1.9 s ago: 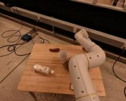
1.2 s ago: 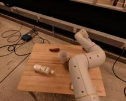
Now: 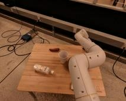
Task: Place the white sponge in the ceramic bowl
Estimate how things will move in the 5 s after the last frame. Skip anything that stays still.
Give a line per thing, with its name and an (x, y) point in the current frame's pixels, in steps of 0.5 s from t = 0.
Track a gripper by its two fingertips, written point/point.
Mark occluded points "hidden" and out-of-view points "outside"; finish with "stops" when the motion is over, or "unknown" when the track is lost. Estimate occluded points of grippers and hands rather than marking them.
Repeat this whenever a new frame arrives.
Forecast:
robot's right gripper: (86, 51)/(97, 48) (87, 49)/(98, 46) (89, 51)/(101, 48) (89, 58)/(102, 54) (88, 65)/(101, 60) (86, 71)/(98, 65) (85, 73)/(98, 69) (84, 72)/(97, 68) (82, 73)/(96, 69) (80, 77)/(94, 72) (79, 84)/(93, 78)

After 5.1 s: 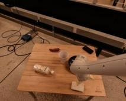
white sponge: (78, 86) (78, 86) (78, 86) (78, 86) (78, 86) (78, 86) (76, 88) (80, 87) (80, 82) (80, 78) (80, 73)
robot's right gripper: (78, 85)/(92, 79) (74, 90)/(88, 84) (71, 91)/(84, 84) (68, 89)/(81, 82) (68, 87)/(81, 81) (70, 86)/(82, 81) (73, 86)/(80, 83) (77, 83)/(78, 83) (77, 82)/(78, 82) (78, 79)/(79, 78) (76, 71)/(76, 70)

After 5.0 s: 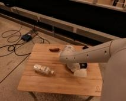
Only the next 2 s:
white sponge: (80, 73) (77, 65) (78, 62) (79, 60) (80, 60)
robot's right gripper: (76, 71)/(76, 70) (73, 63)/(73, 62) (73, 60)/(74, 60) (71, 61)/(78, 56) (71, 61)/(81, 55)

